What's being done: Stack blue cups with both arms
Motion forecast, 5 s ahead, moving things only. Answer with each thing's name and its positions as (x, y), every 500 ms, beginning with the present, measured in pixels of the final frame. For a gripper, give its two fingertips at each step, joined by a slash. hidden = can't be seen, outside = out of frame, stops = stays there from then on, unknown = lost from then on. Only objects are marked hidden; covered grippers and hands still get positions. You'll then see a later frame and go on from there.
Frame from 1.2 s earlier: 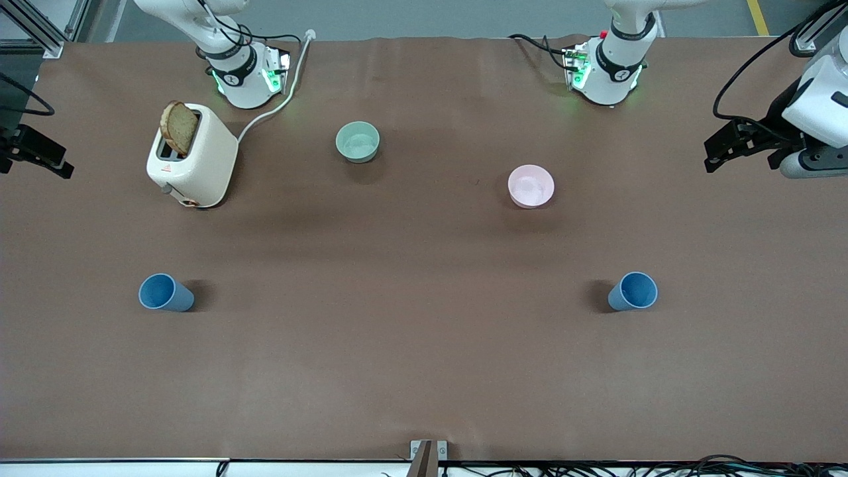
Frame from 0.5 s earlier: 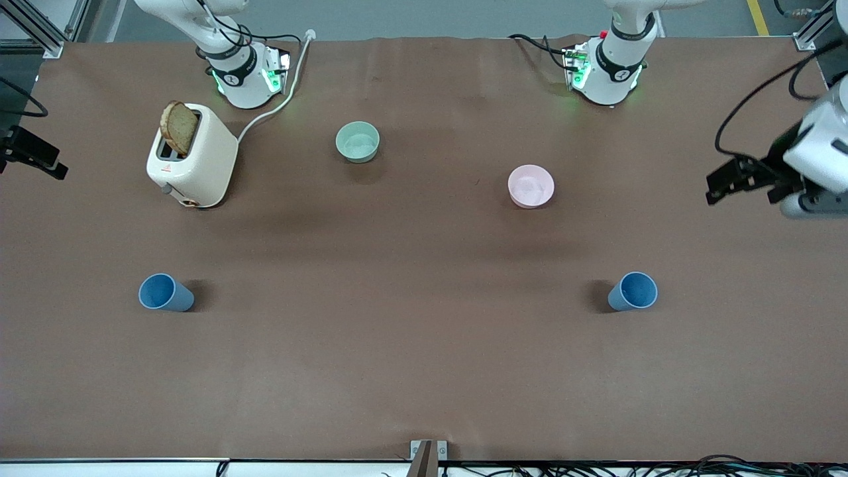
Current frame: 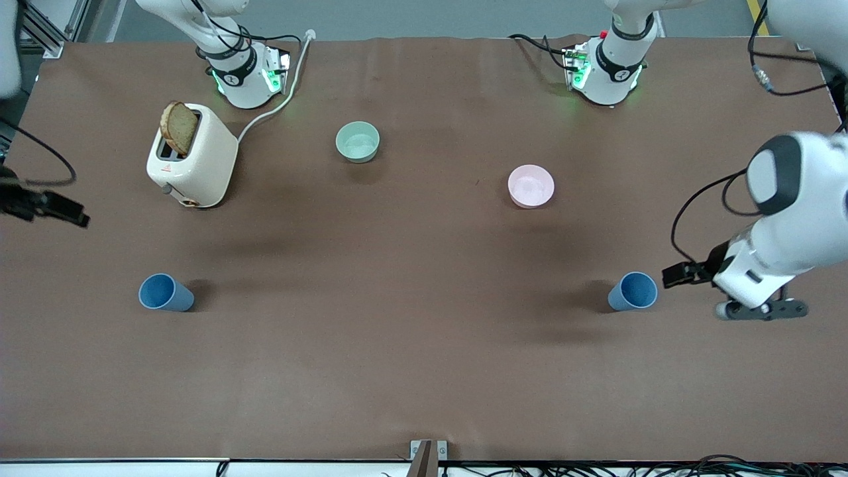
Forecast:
blue cup: (166, 293) (166, 293) (166, 293) (166, 293) (162, 290) (164, 284) (269, 268) (395, 235) (434, 238) (435, 242) (433, 248)
blue cup: (633, 291) (633, 291) (607, 289) (578, 286) (476, 251) (435, 256) stops
robot's left gripper: (666, 285)/(710, 283) (643, 291)/(674, 290) (642, 292)/(648, 292) (612, 293)/(614, 293) (488, 248)/(490, 248) (448, 253)/(450, 253) (439, 261)/(453, 257) (510, 277)/(552, 264) (621, 238)/(674, 231) (698, 188)/(756, 188) (703, 173)/(760, 173)
robot's right gripper: (36, 218)/(86, 224) (98, 272)/(138, 276) (116, 288)/(154, 291) (133, 293)/(162, 294) (143, 291)/(145, 291) (143, 282)/(145, 282) (252, 266)/(254, 266) (375, 231)/(377, 231) (425, 231)/(427, 231) (420, 236)/(421, 237) (418, 237)/(420, 238)

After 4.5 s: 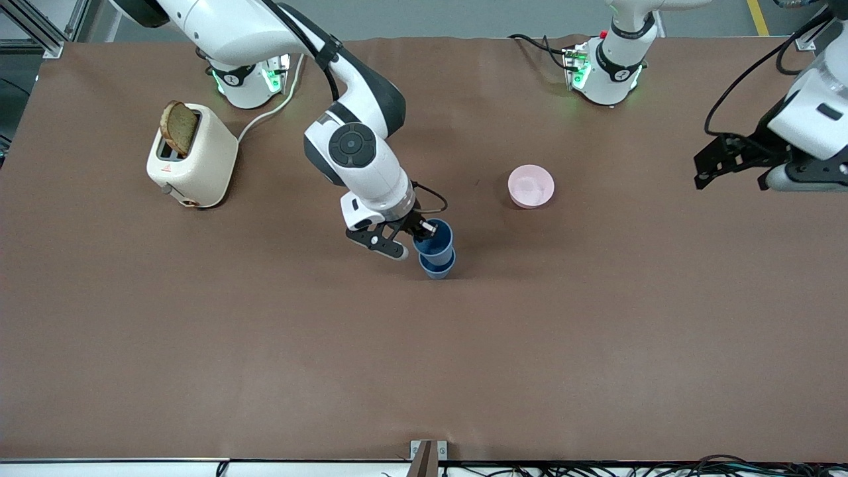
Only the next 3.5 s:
robot's left gripper: (701, 184)/(759, 184) (703, 173)/(760, 172) (711, 149)/(769, 146) (711, 147)/(768, 144) (694, 142)/(753, 140) stops
robot's right gripper: (419, 237)/(420, 237) (418, 237)/(420, 238) (411, 242)/(418, 245) (353, 246)/(388, 260) (192, 222)/(239, 242) (50, 192)/(106, 205) (23, 174)/(79, 184) (26, 178)/(82, 185)

